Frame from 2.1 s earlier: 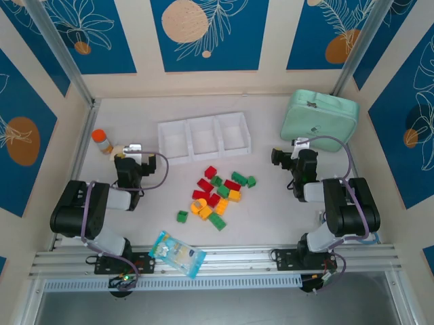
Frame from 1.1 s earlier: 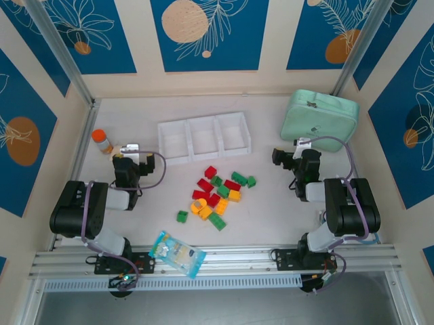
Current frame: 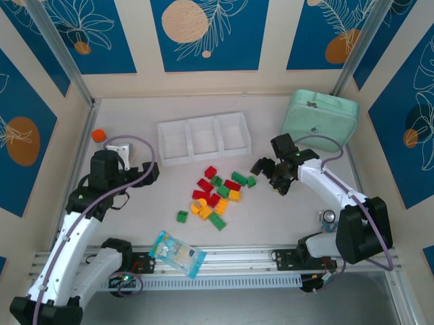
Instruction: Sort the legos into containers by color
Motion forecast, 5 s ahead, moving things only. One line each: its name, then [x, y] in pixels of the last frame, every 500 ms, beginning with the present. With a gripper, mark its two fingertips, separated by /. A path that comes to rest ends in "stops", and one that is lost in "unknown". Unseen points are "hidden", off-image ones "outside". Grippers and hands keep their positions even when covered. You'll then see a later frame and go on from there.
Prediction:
small green lego brick: [251, 181] [251, 181] [251, 181] [251, 181] [251, 181] hidden hidden hidden [227, 129] stops
robot's left gripper: [130, 169]/[154, 166] [136, 178]/[159, 177] [135, 180]/[158, 179] [135, 179]/[158, 178] [135, 179]/[157, 178] [135, 180]/[158, 179] [134, 179]/[157, 178] [130, 180]/[154, 178] [137, 182]/[159, 180] [138, 180]/[160, 179] [145, 182]/[166, 181]
robot's right gripper: [257, 174]/[275, 188] [252, 174]/[266, 189] [250, 176]/[261, 187] [250, 178]/[259, 187] [251, 181]/[258, 187] [250, 166]/[256, 170] [238, 124]/[244, 127] [227, 120]/[235, 123] [223, 121]/[238, 127] [229, 143]/[248, 143] [227, 174]/[241, 170]

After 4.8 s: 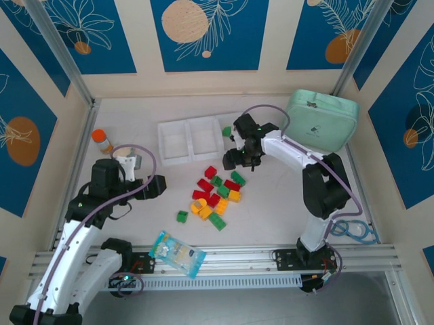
long green lego brick: [238, 178] [238, 178] [241, 179] [241, 175] [236, 140] [233, 134] [232, 138] stops
robot's left gripper: [144, 182]/[165, 180] [145, 183]/[166, 182] [146, 184]/[167, 183] [144, 183]/[166, 182] [140, 183]/[162, 182] [144, 184]/[165, 184] [153, 183]/[171, 185] [169, 208]/[189, 213] [169, 214]/[185, 217] [172, 216]/[187, 219] [174, 217]/[187, 220]
robot's right gripper: [229, 168]/[245, 165] [227, 178]/[238, 174] [236, 178]/[244, 175] [239, 177]/[244, 176] [233, 133]/[237, 133] [232, 126]/[236, 126] [219, 130]/[239, 129] [236, 144]/[260, 147] [250, 164]/[273, 169] stops

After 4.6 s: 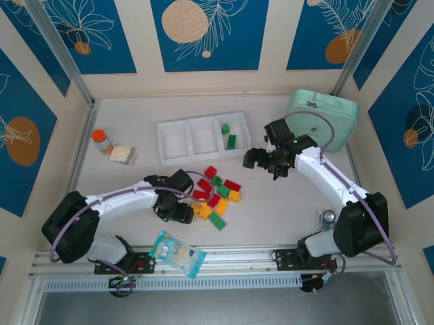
robot's left gripper: [172, 216]/[187, 220] [175, 217]/[187, 220] [177, 217]/[183, 219] [204, 164]/[210, 166] [234, 132]/[240, 134] [221, 127]/[235, 130] [210, 124]/[232, 129] [171, 159]/[195, 167] [152, 180]/[175, 188] [152, 187]/[175, 195] [151, 187]/[175, 195]
robot's right gripper: [249, 165]/[272, 171] [250, 166]/[273, 172] [254, 168]/[277, 175] [263, 160]/[285, 169] [269, 164]/[290, 174] [270, 172]/[292, 182] [259, 177]/[280, 188] [237, 192]/[257, 200] [227, 191]/[242, 195] [232, 194]/[244, 195] [235, 196]/[247, 197]

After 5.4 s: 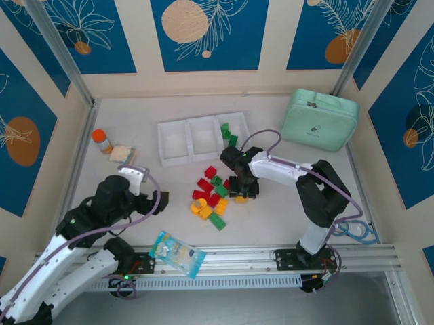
small yellow lego brick: [241, 198] [220, 152] [206, 136] [202, 144] [204, 150] stops
robot's left gripper: [142, 185]/[166, 192] [130, 185]/[156, 190] [133, 186]/[158, 192] [136, 186]/[160, 193] [142, 187]/[166, 193] [165, 204]/[188, 204] [181, 202]/[203, 199] [188, 202]/[207, 200] [180, 210]/[197, 207] [179, 209]/[198, 207] [185, 206]/[198, 206]
robot's right gripper: [237, 196]/[247, 197] [222, 145]/[232, 146] [200, 131]/[208, 132] [192, 132]/[210, 134] [205, 147]/[230, 147] [256, 176]/[279, 183] [252, 183]/[274, 190] stops

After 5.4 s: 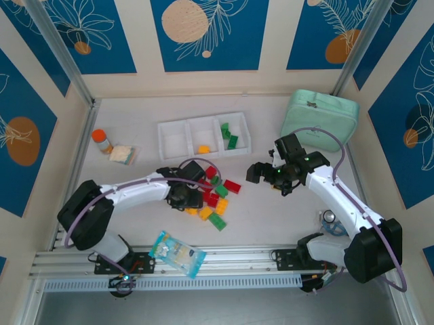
yellow arch lego piece: [191, 207] [191, 167] [201, 136] [202, 135] [206, 138] [207, 137] [207, 137] [207, 137] [207, 137] [207, 137] hidden
flat red lego brick: [232, 186] [232, 186] [232, 186] [232, 186] [232, 186] [232, 186] [232, 186] [232, 185] [232, 182] [231, 173] [202, 137]
robot's left gripper: [184, 204]/[197, 204] [175, 171]/[188, 168] [194, 129]/[206, 128] [191, 127]/[208, 125] [183, 127]/[205, 126] [162, 165]/[184, 164] [139, 180]/[164, 181] [136, 185]/[161, 187] stops
robot's right gripper: [251, 180]/[273, 186] [252, 179]/[274, 186] [260, 176]/[283, 184] [263, 179]/[286, 188] [250, 182]/[273, 188] [235, 202]/[249, 184] [238, 198]/[246, 180] [235, 192]/[240, 177] [236, 191]/[239, 181] [235, 177]/[238, 173] [199, 143]/[204, 143]

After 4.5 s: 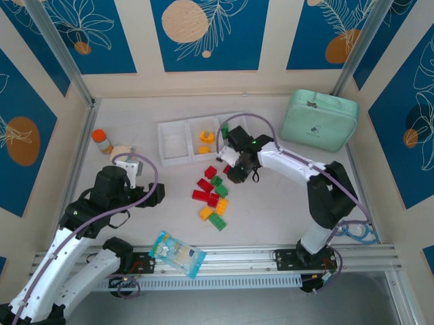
flat red lego brick: [231, 173] [202, 137] [169, 142] [171, 146] [173, 150] stops
robot's right gripper: [235, 178]/[238, 173] [200, 143]/[205, 142] [168, 145]/[172, 146] [169, 143]/[176, 144] [166, 143]/[180, 147] [185, 142]/[204, 148] [202, 162]/[218, 166] [205, 166]/[220, 168] [204, 173]/[219, 174] stops

